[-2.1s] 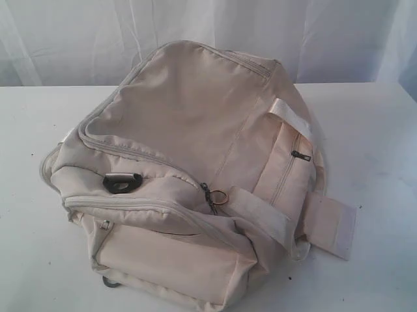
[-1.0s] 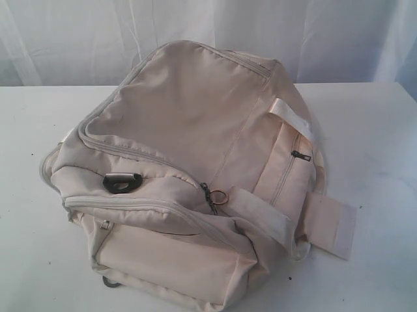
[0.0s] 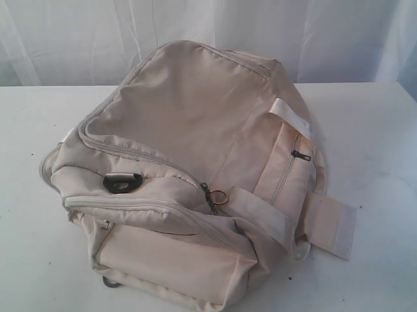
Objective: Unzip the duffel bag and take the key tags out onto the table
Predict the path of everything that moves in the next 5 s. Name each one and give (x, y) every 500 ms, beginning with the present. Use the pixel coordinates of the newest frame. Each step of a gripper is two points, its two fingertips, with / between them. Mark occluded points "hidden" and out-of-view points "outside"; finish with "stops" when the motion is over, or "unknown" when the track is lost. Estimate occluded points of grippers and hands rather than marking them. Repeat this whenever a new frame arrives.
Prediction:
robot's left gripper: outside outside (24, 174)/(26, 177) (26, 174)/(27, 176) (45, 161)/(47, 163) (174, 105)/(175, 106) (239, 125)/(256, 153) (238, 152)/(249, 169) (231, 147)/(233, 150) (188, 138)/(189, 141) (124, 132)/(126, 136)
robot's right gripper: outside outside (274, 199)/(289, 187) (264, 228)/(275, 218) (282, 153)/(282, 153) (293, 147)/(294, 147) (290, 136)/(290, 136) (289, 136)/(290, 137) (289, 136)/(290, 136) (289, 136)/(290, 136) (299, 140)/(300, 140)

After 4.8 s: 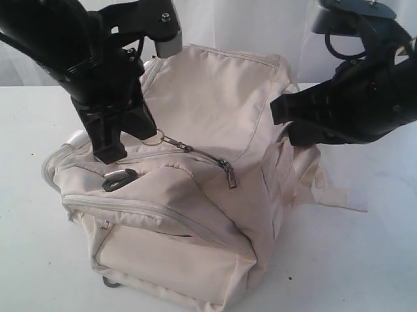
cream duffel bag: (186, 172) (186, 172) (186, 172) (187, 174) (188, 175) (189, 175) (190, 176) (197, 181) (216, 194) (234, 205) (235, 208)
robot's left gripper: (150, 130)/(151, 134) (65, 119)/(67, 122) (38, 108)/(40, 112) (48, 119)/(50, 123) (58, 115)/(60, 118) (59, 111)/(61, 114) (71, 109)/(73, 112) (97, 104)/(99, 106) (92, 105)/(95, 108) (81, 104)/(84, 106) (83, 91)/(85, 93)
robot's right gripper: (292, 137)/(293, 137) (307, 143)/(307, 143) (318, 162)/(318, 162) (302, 168)/(322, 159) (192, 114)/(229, 87) (111, 168)/(143, 133) (130, 182)/(134, 176) (142, 231)/(144, 227) (269, 258)/(270, 253) (282, 202)/(319, 166) (124, 150)/(164, 118)

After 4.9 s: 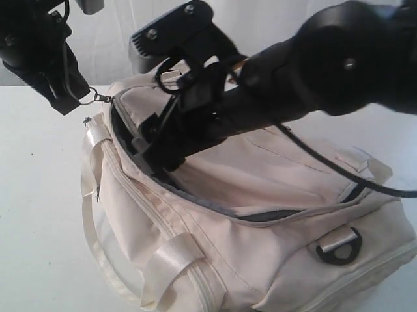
cream duffel bag: (235, 208) (235, 208) (234, 208) (231, 210) (231, 214) (231, 218) (231, 220) stops
robot's left gripper: (83, 91)/(85, 94) (83, 91)/(85, 93) (88, 93)/(91, 95) (114, 100)/(116, 102) (119, 111)/(121, 113) (109, 123)/(111, 125) (130, 111)/(131, 113) (129, 115)/(130, 117) (129, 115)/(130, 117) (147, 118)/(148, 120) (174, 99)/(175, 101)
robot's right gripper: (138, 149)/(179, 117) (107, 149)/(146, 119) (127, 150)/(132, 147) (111, 200)/(115, 196) (119, 225)/(122, 221) (173, 226)/(175, 221) (165, 235)/(168, 231) (101, 204)/(140, 169) (103, 186)/(141, 161) (107, 183)/(112, 180) (97, 192)/(101, 189)

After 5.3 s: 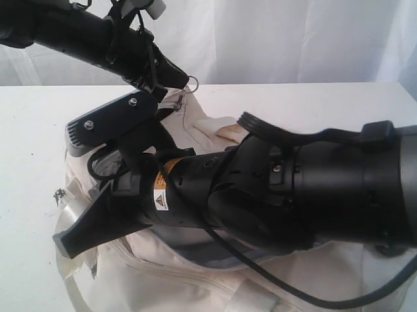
cream duffel bag: (227, 220) (227, 218) (228, 218) (228, 218) (212, 218) (186, 217) (160, 216) (160, 216) (160, 217) (159, 217) (160, 213)
robot's left gripper: (186, 81)/(188, 82) (179, 65)/(183, 68) (134, 48)/(175, 71) (91, 79)/(136, 102) (110, 111)/(128, 118) (47, 110)/(53, 110) outside outside/(21, 129) outside/(15, 125) outside/(32, 164) outside/(32, 163)
robot's right gripper: (93, 202)/(98, 199) (83, 239)/(139, 194) (235, 160)/(291, 129) (357, 152)/outside (358, 150)/outside (359, 148)/outside (374, 130)/outside (220, 117)/(269, 89) (159, 255)/(183, 190) (134, 263)/(150, 212) (167, 127)/(168, 125)

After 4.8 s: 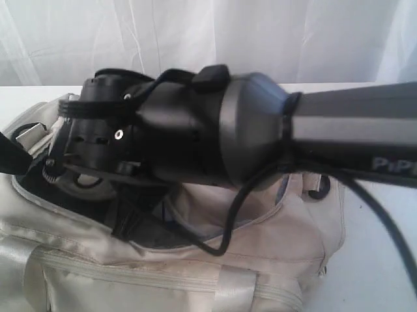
cream duffel bag: (160, 216) (160, 208) (160, 210) (160, 212) (160, 205) (160, 206) stops
bunch of colourful key tags: hidden (158, 129) (160, 156) (167, 192) (171, 194) stops
robot's right gripper: (160, 175)/(161, 172) (179, 74)/(181, 72) (174, 114)/(175, 112) (159, 134)/(175, 99) (168, 42)/(168, 42) (201, 56)/(235, 21) (174, 154)/(174, 154) (272, 56)/(272, 56) (319, 60)/(319, 60) (328, 45)/(353, 34) (381, 124)/(416, 119)

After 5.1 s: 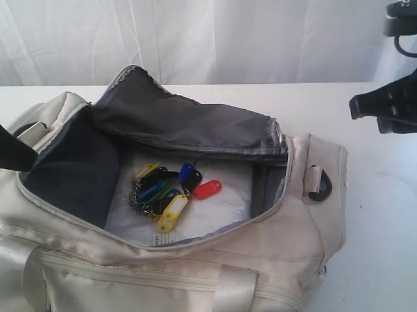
cream duffel bag: (160, 209) (160, 209) (160, 209) (156, 205) (150, 199) (152, 200) stops
bunch of colourful key tags: (171, 194) (171, 194) (171, 194) (169, 188) (164, 182) stops
robot's left gripper: (5, 160)/(37, 159) (6, 160)/(38, 160) (6, 161)/(38, 161) (7, 161)/(38, 161) (8, 160)/(39, 160) (8, 162)/(39, 161) (8, 163)/(39, 162) (9, 163)/(40, 162) outside outside outside
robot's right gripper: (381, 126)/(415, 123) (336, 150)/(370, 151) (306, 159)/(355, 172) (298, 155)/(301, 156) (268, 122)/(271, 123) (261, 81)/(294, 81) (139, 149)/(162, 110) (149, 205)/(168, 163) (151, 189)/(179, 148) (148, 185)/(177, 144) (133, 218)/(169, 182)

